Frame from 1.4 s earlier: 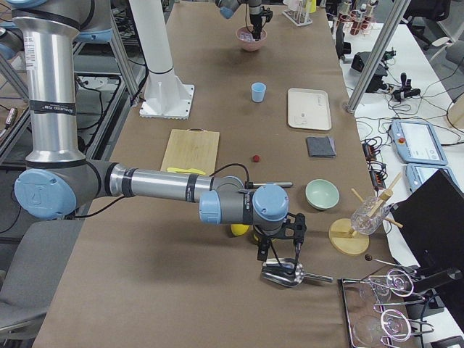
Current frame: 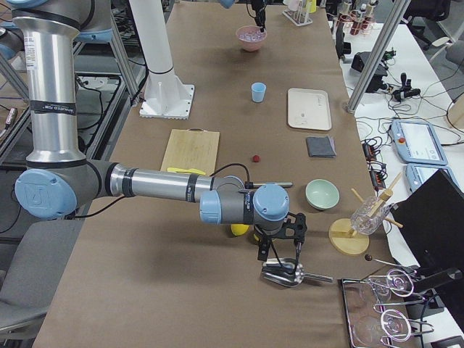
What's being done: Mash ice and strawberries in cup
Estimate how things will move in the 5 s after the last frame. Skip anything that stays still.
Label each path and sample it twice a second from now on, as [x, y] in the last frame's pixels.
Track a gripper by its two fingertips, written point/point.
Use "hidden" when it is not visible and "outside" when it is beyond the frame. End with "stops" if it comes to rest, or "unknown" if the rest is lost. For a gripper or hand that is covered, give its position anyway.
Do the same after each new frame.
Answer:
clear ice cube: [262, 31] [259, 49] [256, 68] [254, 82] [255, 85] hidden hidden hidden hidden hidden hidden
robot's left gripper: [263, 33]/[261, 34] [263, 54]/[262, 55] [257, 78]/[256, 80] [254, 86]/[253, 87] [255, 86]/[254, 88] [258, 86]/[257, 88] [259, 74]/[257, 79] [255, 43]/[254, 51] [252, 21]/[253, 28] [252, 23]/[254, 30] [251, 27]/[253, 34]

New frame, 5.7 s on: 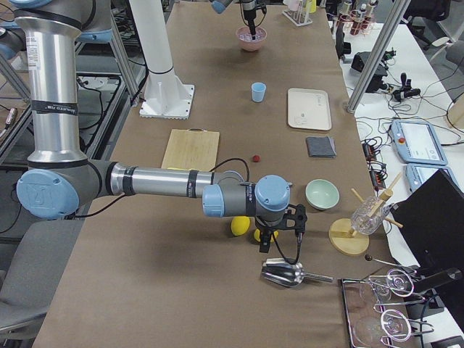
clear ice cube: [250, 40] [250, 40] [250, 40] [250, 40] [250, 40] [250, 39] [257, 36] [271, 31] [266, 53] [261, 72] hidden
robot's left gripper: [252, 36]/[253, 42] [250, 37]/[252, 43] [249, 37]/[250, 43] [248, 38]/[250, 44] [248, 39]/[249, 44] [250, 38]/[250, 42] [259, 26]/[260, 29] [271, 30]/[272, 32] [266, 57]/[267, 58] [258, 76]/[258, 79] [256, 83]/[256, 86]

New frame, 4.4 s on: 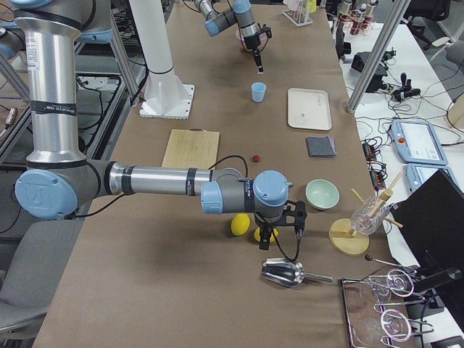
red strawberry: [256, 158] [256, 158] [256, 158] [256, 158] [256, 158] [256, 158] [256, 158] [256, 158] [256, 158] [256, 158] [265, 140]
robot's left gripper: [260, 73]/[260, 76] [256, 82]/[256, 85] [257, 83]/[257, 87] [259, 80]/[260, 85] [270, 63]/[270, 70] [277, 27]/[277, 34] [280, 12]/[280, 19] stops
robot's right gripper: [267, 217]/[265, 243] [268, 216]/[265, 242] [269, 215]/[266, 241] [270, 214]/[267, 240] [285, 191]/[284, 215] [285, 151]/[286, 172] [268, 136]/[272, 152] [260, 142]/[265, 157] [258, 148]/[262, 163] [258, 152]/[261, 163] [261, 151]/[262, 156]

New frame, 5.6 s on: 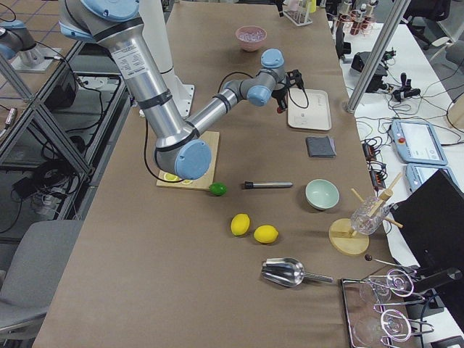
red strawberry: [280, 110] [274, 101] [268, 92] [264, 85] [263, 85] [262, 86] [261, 86] hidden hidden hidden hidden
robot's right gripper: [281, 111]/[283, 115] [272, 78]/[273, 82] [265, 78]/[267, 81] [265, 82]/[266, 85] [264, 81]/[266, 85] [264, 82]/[265, 85] [262, 82]/[263, 86] [259, 79]/[262, 88] [274, 81]/[277, 94] [288, 119]/[294, 132] [287, 159]/[291, 175]

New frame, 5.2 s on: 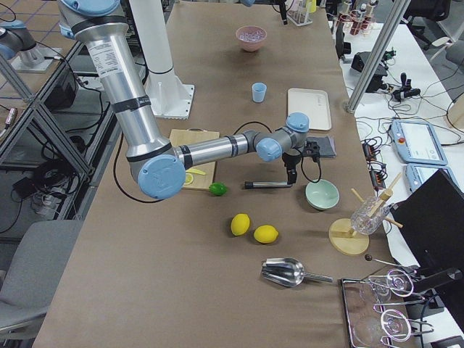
steel muddler with black tip: [268, 185] [268, 185] [268, 185] [268, 185] [272, 178] [276, 169] [284, 134] [290, 102] [283, 85] [280, 71] [274, 61]
robot's left gripper: [285, 19]/[285, 26] [285, 19]/[285, 27] [285, 19]/[285, 27] [285, 19]/[285, 27] [285, 19]/[285, 27] [284, 20]/[285, 28] [284, 20]/[285, 28] [285, 20]/[285, 28] [286, 17]/[287, 25] [280, 17]/[282, 25] [269, 14]/[272, 23]
robot's right gripper: [287, 167]/[290, 183] [285, 173]/[288, 189] [282, 174]/[286, 190] [281, 178]/[284, 190] [282, 182]/[283, 190] [291, 169]/[293, 173] [302, 133]/[303, 138] [305, 95]/[308, 99] [297, 76]/[300, 80] [291, 58]/[294, 62] [287, 47]/[290, 51]

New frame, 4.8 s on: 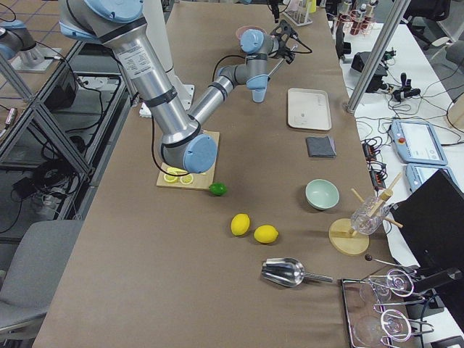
steel muddler with black tip: [280, 64] [267, 59] [270, 63] [274, 68] [273, 68] [271, 68] [268, 67] [266, 68] [267, 70] [268, 73] [269, 74]
robot's right gripper: [290, 52]/[294, 56] [277, 45]/[280, 49] [280, 48]/[282, 52] [283, 57]/[285, 60] [283, 54]/[286, 57] [279, 60]/[281, 64] [273, 65]/[276, 68] [276, 49]/[279, 53] [279, 50]/[281, 53] [278, 60]/[281, 63] [277, 63]/[279, 67]

